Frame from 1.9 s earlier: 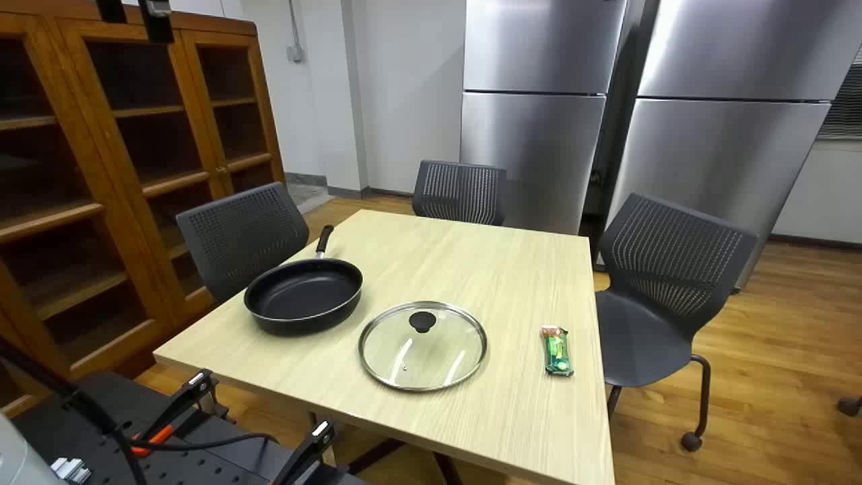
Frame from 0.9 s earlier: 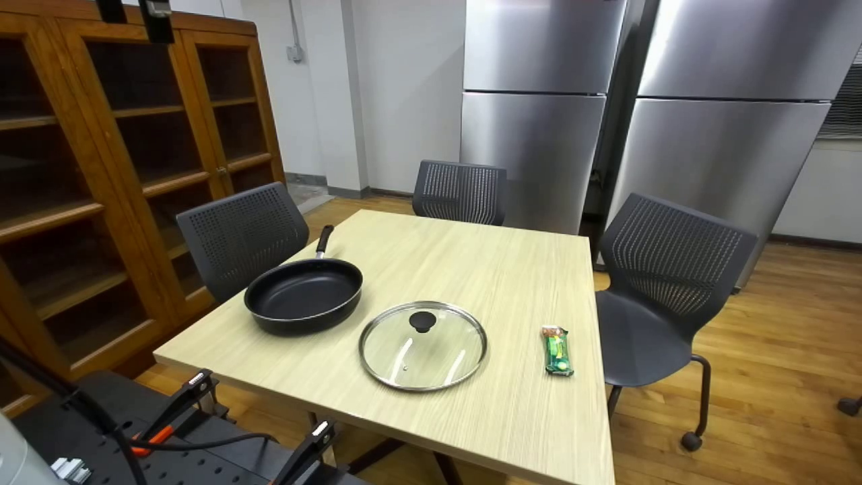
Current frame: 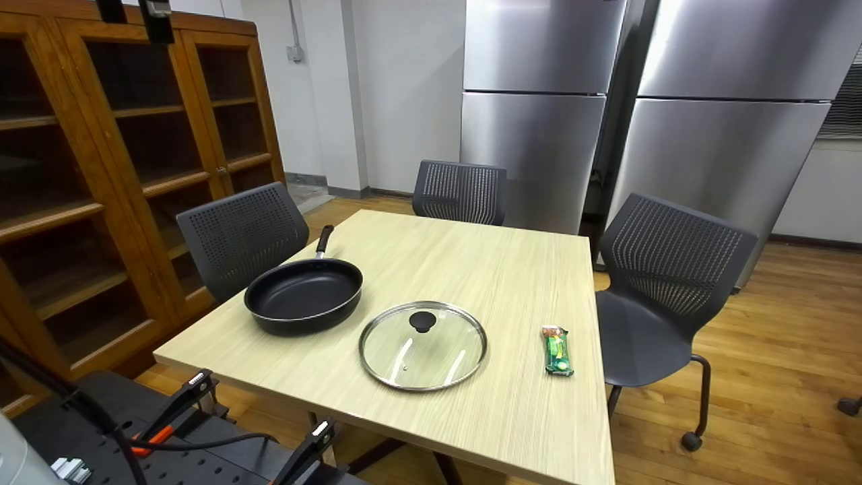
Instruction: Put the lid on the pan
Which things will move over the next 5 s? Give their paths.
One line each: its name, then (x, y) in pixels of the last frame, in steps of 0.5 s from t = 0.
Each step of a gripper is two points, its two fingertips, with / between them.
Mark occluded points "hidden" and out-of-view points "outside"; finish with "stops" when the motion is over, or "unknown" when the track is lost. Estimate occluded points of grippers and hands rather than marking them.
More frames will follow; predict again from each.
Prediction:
gripper: (162, 43)/(117, 24) (180, 50)/(135, 28) (240, 88)/(202, 61) (286, 136)/(255, 107) (346, 177)/(321, 147) (370, 221)/(352, 191) (377, 243)/(363, 213) (376, 245)/(362, 215) (388, 254)/(376, 224) (415, 264)/(401, 237) (424, 284)/(409, 260)

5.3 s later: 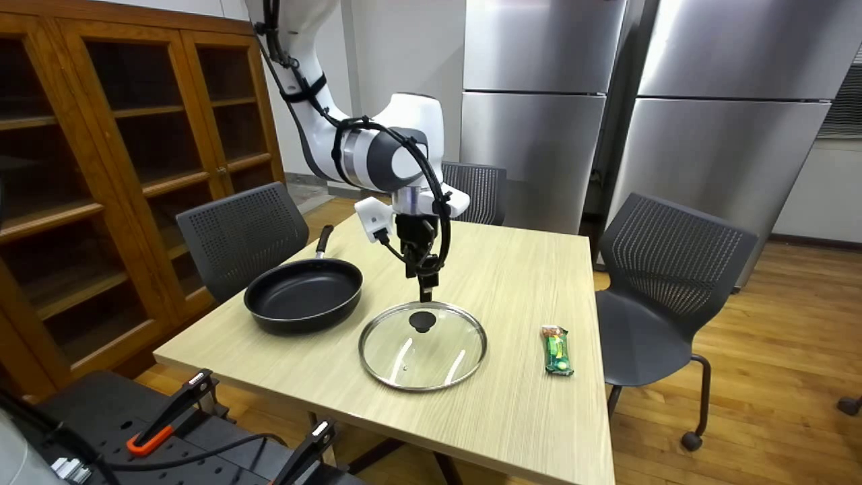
glass lid with black knob: (423, 345) (423, 345) (423, 345) (422, 345) (422, 345) (423, 342) (428, 324) (434, 305) (431, 288) (418, 275) (390, 271)
gripper: (425, 301)/(410, 278) (426, 322)/(412, 301) (428, 329)/(416, 307) (428, 333)/(417, 312) (424, 335)/(416, 320) (424, 333)/(416, 319) (429, 316)/(422, 302) (434, 295)/(427, 283) (431, 278)/(425, 267) (419, 263)/(412, 253) (393, 258)/(385, 249)

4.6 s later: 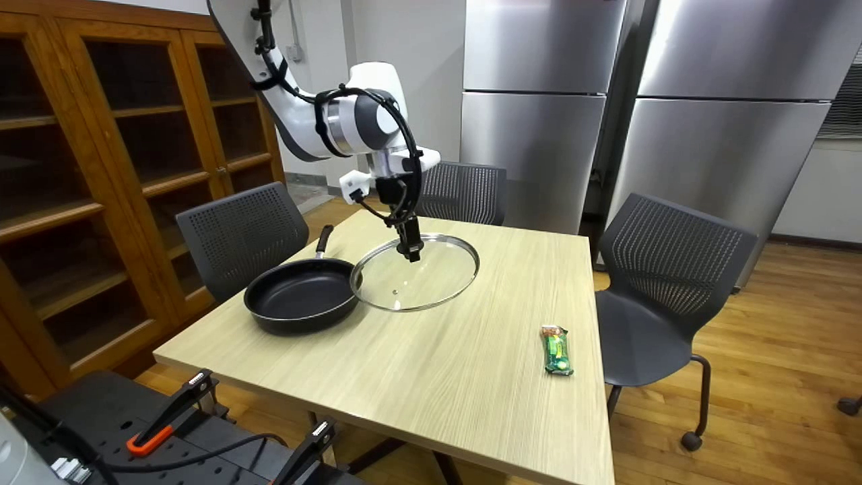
glass lid with black knob: (415, 272) (383, 271) (348, 272) (321, 271) (310, 270) (304, 273) (302, 278) (303, 282) stops
gripper: (415, 261)/(408, 251) (386, 258)/(378, 249) (348, 258)/(339, 251) (323, 257)/(314, 251) (314, 255)/(305, 250) (308, 260)/(299, 254) (306, 264)/(296, 258) (309, 270)/(299, 264) (309, 273)/(299, 267) (311, 270)/(299, 263) (314, 259)/(299, 250)

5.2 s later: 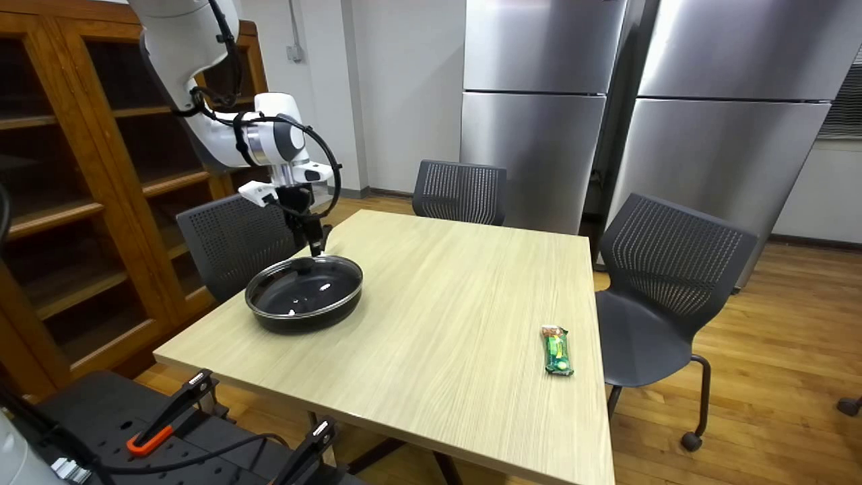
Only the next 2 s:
gripper: (317, 255)/(302, 246) (331, 252)/(311, 245) (357, 255)/(333, 251) (382, 271)/(355, 266) (384, 275)/(357, 270)

